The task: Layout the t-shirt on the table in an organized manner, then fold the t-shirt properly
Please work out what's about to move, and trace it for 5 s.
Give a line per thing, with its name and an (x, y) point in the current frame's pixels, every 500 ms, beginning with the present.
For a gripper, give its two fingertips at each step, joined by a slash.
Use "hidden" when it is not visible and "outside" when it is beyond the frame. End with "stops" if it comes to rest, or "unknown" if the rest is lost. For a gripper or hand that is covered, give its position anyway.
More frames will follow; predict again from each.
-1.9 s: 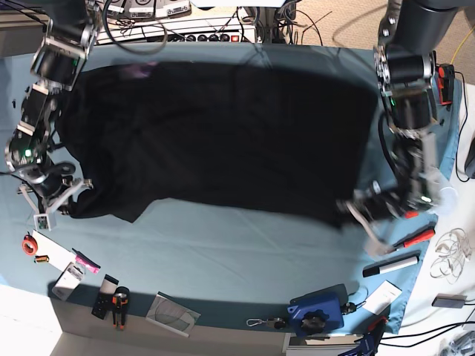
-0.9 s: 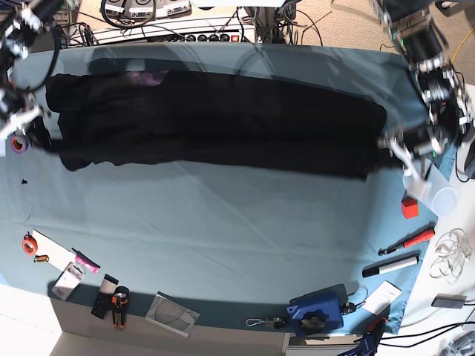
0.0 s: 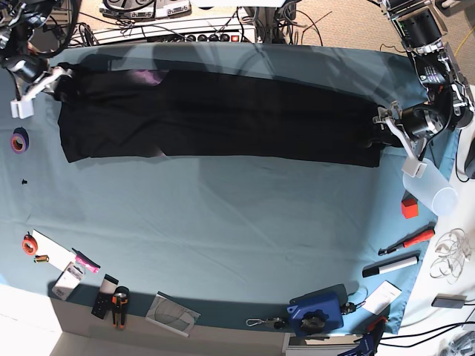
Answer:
black t-shirt: (212, 116) (213, 116) (213, 116) (209, 116) (211, 116) (194, 115) (177, 114) (163, 114) stops
robot's left gripper: (372, 149)/(358, 147) (392, 157)/(375, 154) (377, 149)/(357, 147) (347, 133)/(344, 133) (362, 145)/(359, 145) (305, 132)/(302, 130) (212, 136)/(209, 134) (186, 139)/(181, 135) (177, 143)/(158, 124) (196, 159)/(173, 140) (194, 158)/(171, 139)
robot's right gripper: (80, 92)/(73, 92) (82, 92)/(74, 92) (81, 92)/(74, 92) (82, 92)/(74, 92) (82, 92)/(74, 92) (79, 100)/(71, 100) (79, 102)/(71, 101) (79, 102)/(71, 102) (78, 105)/(71, 105) (49, 119)/(39, 118) (51, 106)/(39, 102)

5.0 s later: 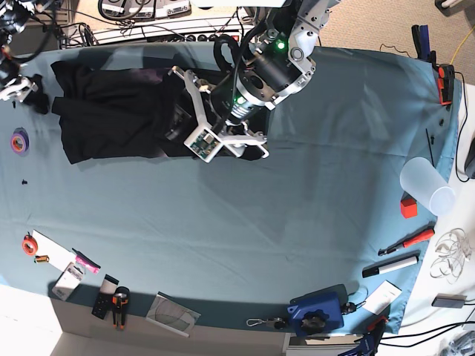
black t-shirt: (163, 113) (165, 114) (154, 117) (131, 122) (119, 125) (131, 126) (133, 124) (133, 124) (134, 124) (137, 120) (138, 119)
robot's left gripper: (194, 158)/(171, 139) (194, 158)/(171, 139) (194, 158)/(171, 139) (197, 153)/(180, 142) (276, 156)/(275, 155) (338, 159)/(337, 159) (334, 159)/(334, 159) (335, 157)/(334, 157) (322, 157)/(322, 156) (323, 159)/(322, 159) (310, 166)/(309, 166)
robot's right gripper: (54, 106)/(43, 100) (96, 116)/(90, 110) (97, 114)/(95, 114) (26, 154)/(23, 154) (53, 150)/(51, 150) (135, 126)/(132, 127) (160, 101)/(146, 110) (126, 127)/(110, 133) (112, 114)/(98, 118) (165, 95)/(153, 104) (132, 143)/(128, 144)

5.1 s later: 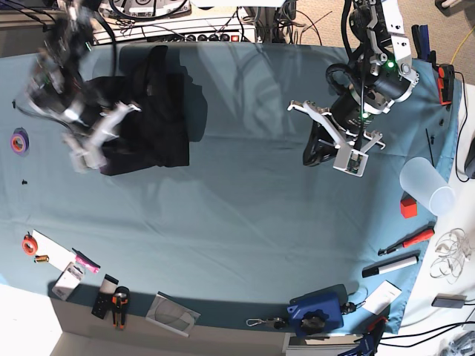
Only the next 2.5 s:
robot's left gripper: (310, 167)/(309, 166) (332, 166)/(332, 166) (378, 125)/(377, 125) (399, 44)/(398, 44) outside outside
robot's right gripper: (140, 142)/(137, 144) (151, 138)/(151, 139) (112, 102)/(111, 102) (116, 22)/(116, 22) outside outside

